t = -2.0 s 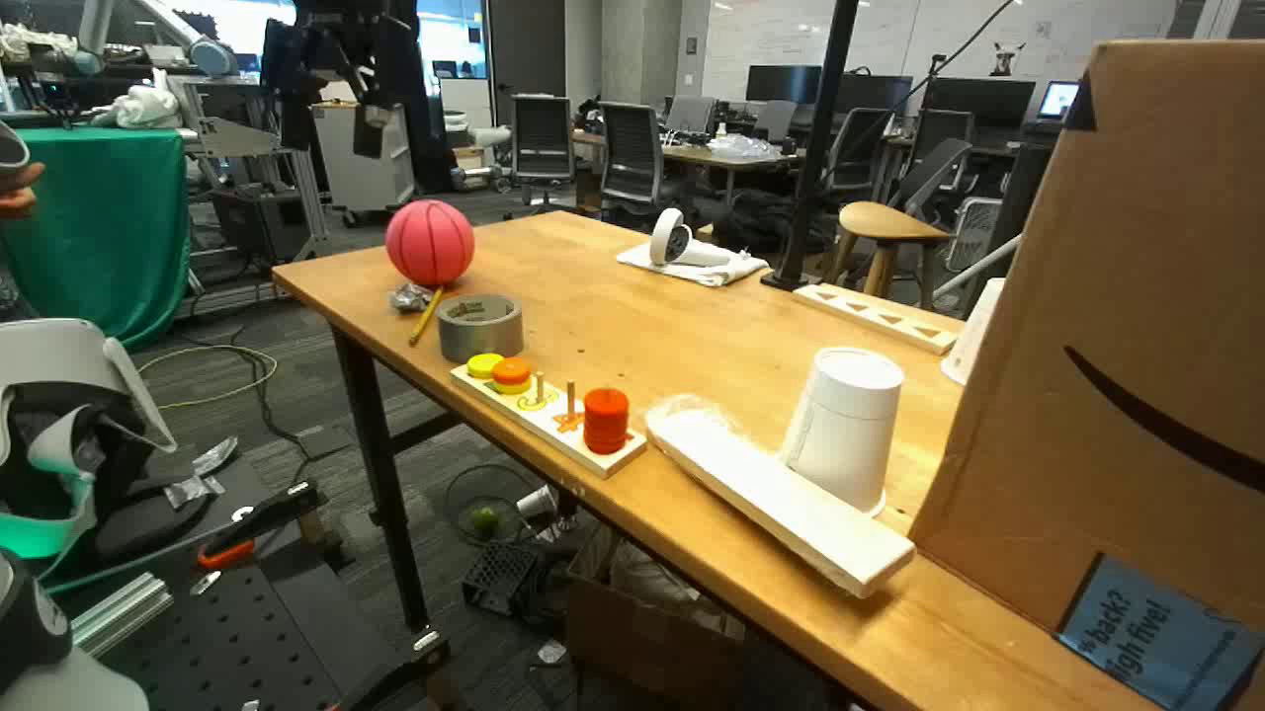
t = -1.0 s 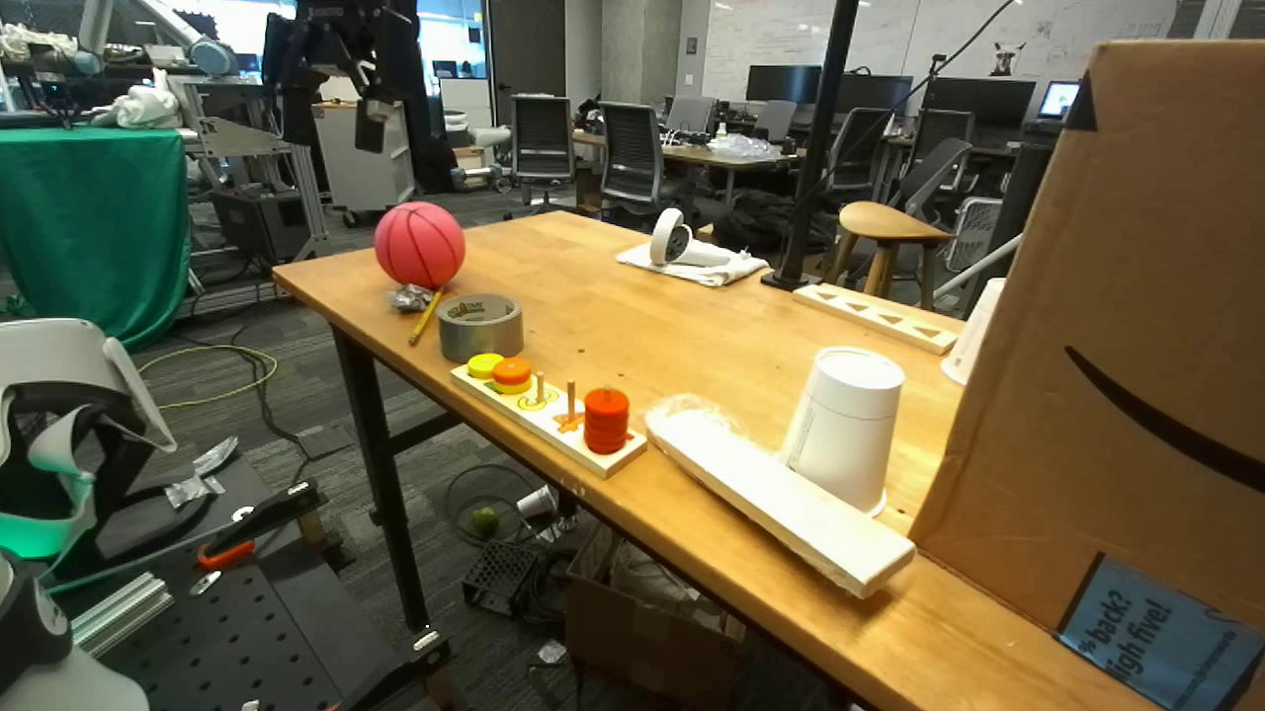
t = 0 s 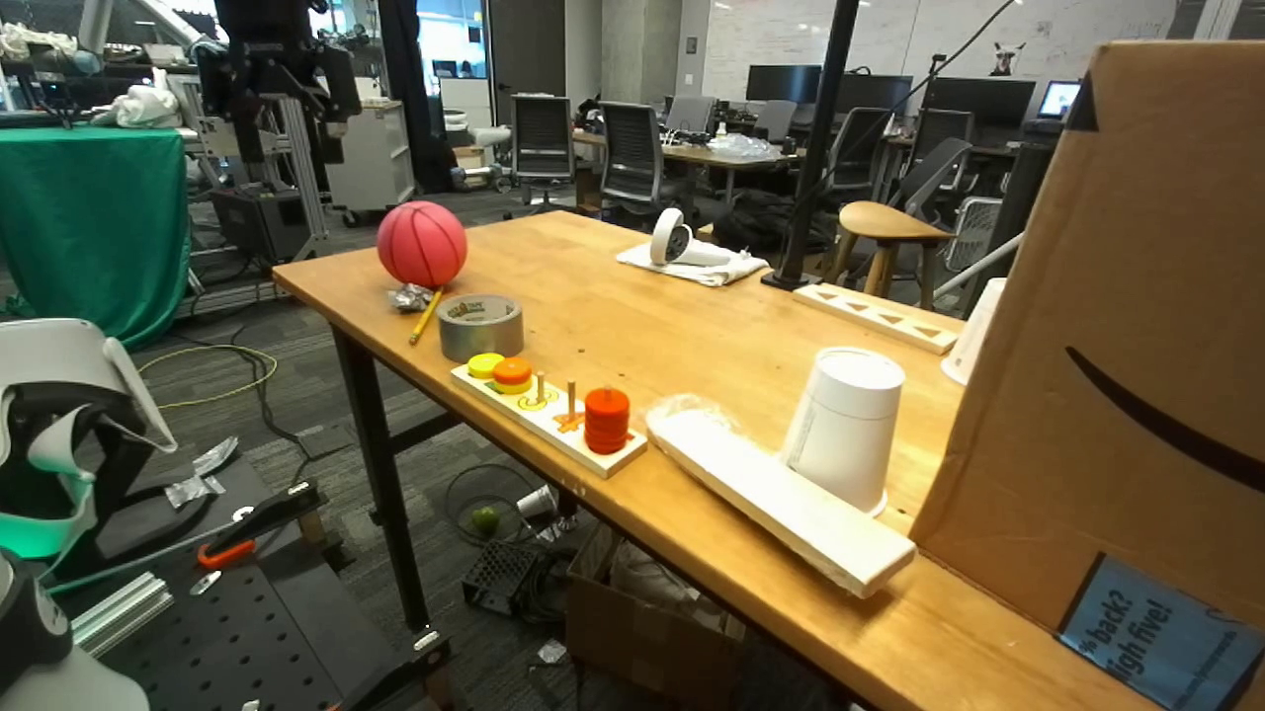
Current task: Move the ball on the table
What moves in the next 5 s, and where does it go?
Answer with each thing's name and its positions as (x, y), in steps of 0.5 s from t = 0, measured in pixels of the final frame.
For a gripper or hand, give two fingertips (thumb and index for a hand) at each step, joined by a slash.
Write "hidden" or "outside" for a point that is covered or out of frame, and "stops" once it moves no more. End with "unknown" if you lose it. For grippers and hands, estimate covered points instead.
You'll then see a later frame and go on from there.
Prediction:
pink basketball: (421, 245) (421, 245) (426, 245) (462, 246) (500, 247) (541, 248) (587, 250) (663, 258) (738, 267) (785, 277) (757, 294)
human hand on the left: outside outside (18, 267)/(44, 263) outside outside outside outside outside outside (77, 307)/(115, 315) (2, 296)/(12, 304)
gripper: (335, 163)/(260, 163) (301, 168)/(224, 163) (293, 197)/(219, 180) (351, 241)/(287, 220) (423, 156)/(356, 151) (342, 141)/(265, 155) (326, 191)/(247, 203) (392, 177)/(322, 178) (444, 176)/(383, 170) (509, 204)/(452, 195) (589, 208)/(531, 200)

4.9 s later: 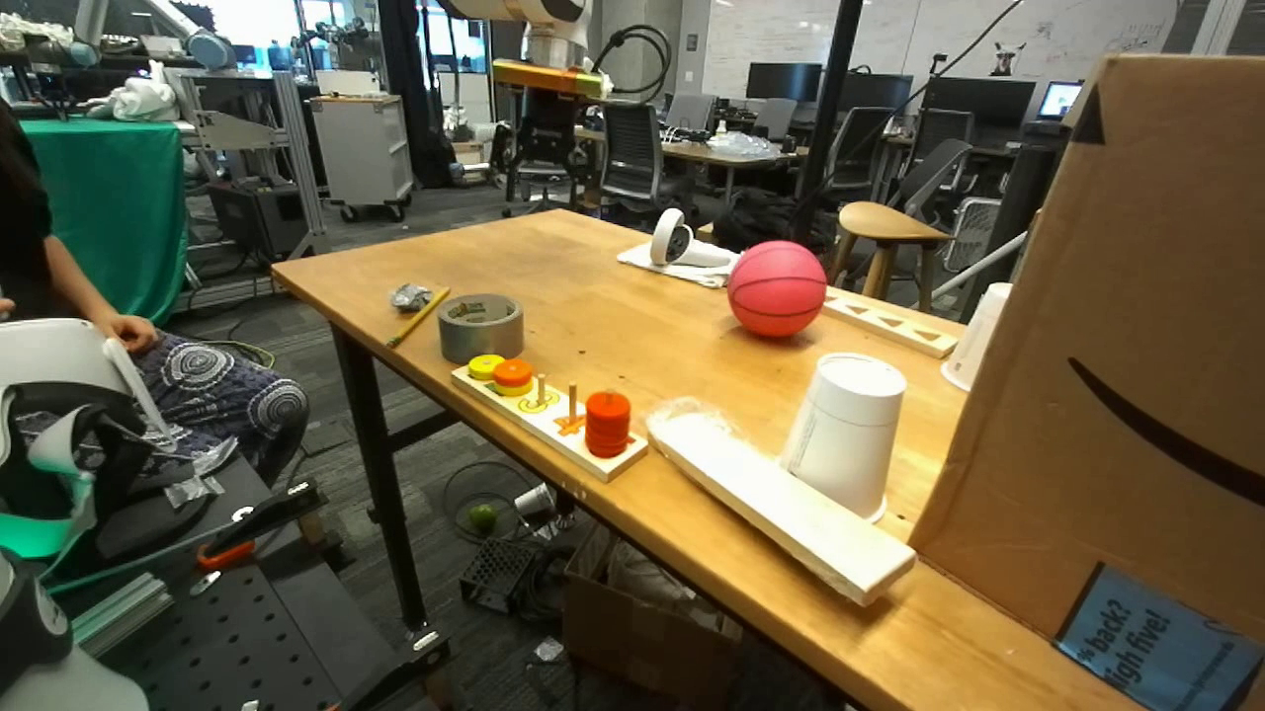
pink basketball: (777, 288) (702, 309) (654, 318) (706, 304) (755, 287) (749, 277) (705, 281) (681, 285) (671, 285) (703, 277) (746, 279)
human hand on the left: (2, 296)/(12, 304) outside (8, 237)/(30, 243) (4, 253)/(24, 259) outside outside outside outside outside outside outside
gripper: (571, 210)/(514, 203) (591, 211)/(533, 203) (583, 238)/(526, 229) (599, 267)/(543, 255) (648, 275)/(592, 261) (664, 277)/(614, 251) (685, 260)/(640, 231) (793, 224)/(737, 208) (738, 228)/(691, 207) (634, 240)/(594, 212) (695, 254)/(653, 229)

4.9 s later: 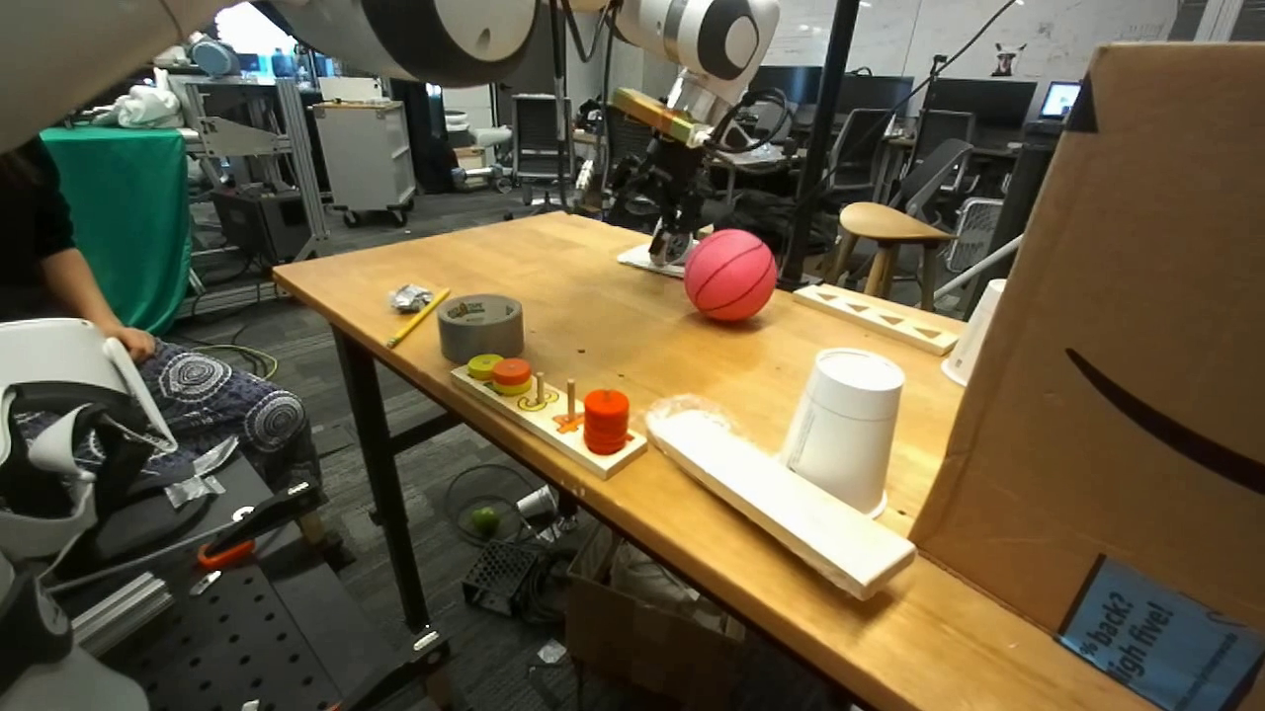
pink basketball: (729, 275) (793, 291) (812, 310) (807, 332) (803, 353) (776, 351) (763, 350) (794, 358) (809, 356) stops
gripper: (653, 255)/(612, 229) (809, 204)/(757, 186) (769, 198)/(717, 185) (725, 267)/(668, 254) (732, 279)/(666, 273) (739, 269)/(673, 270) (759, 271)/(697, 277) (833, 276)/(775, 289) (848, 279)/(792, 289) (815, 275)/(758, 281) (785, 306)/(722, 305)

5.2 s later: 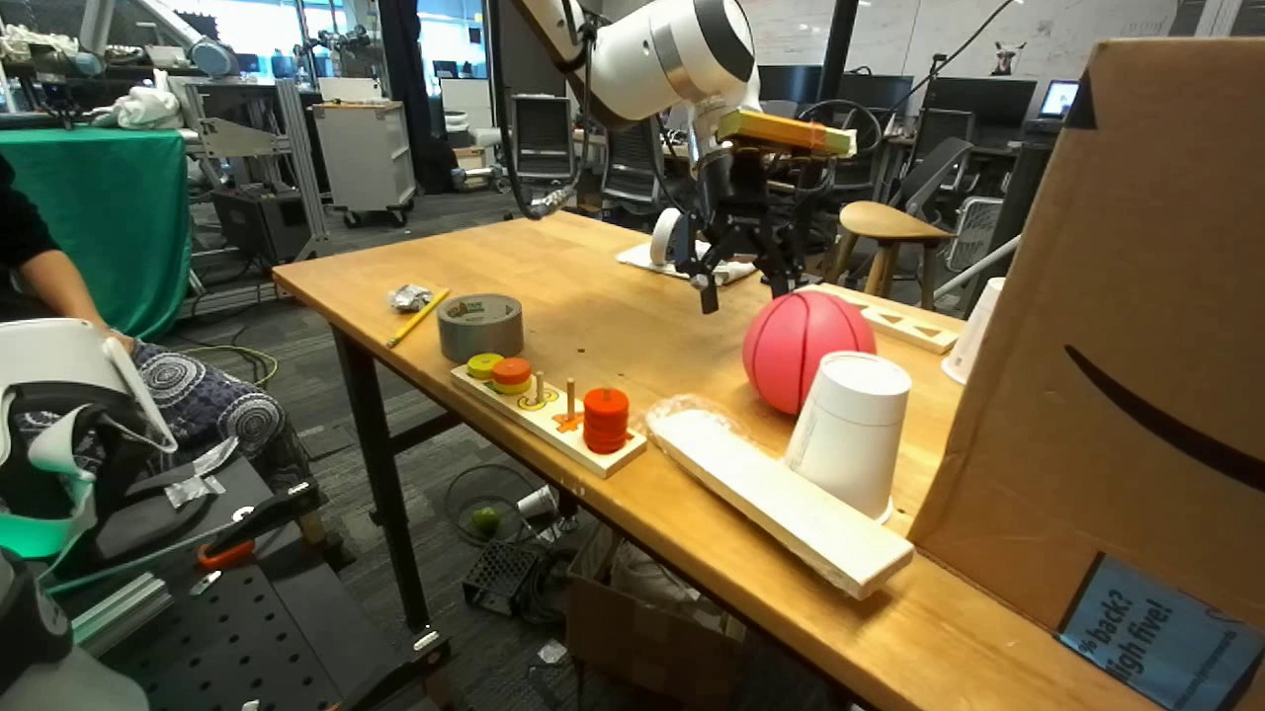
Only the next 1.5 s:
pink basketball: (808, 355) (821, 368) (899, 373) (968, 383)
large cardboard box: (1123, 385) (1123, 385) (1123, 385) (1167, 409)
gripper: (782, 315)/(715, 314) (802, 333)/(727, 338) (896, 345)/(837, 382) (965, 321)/(927, 380)

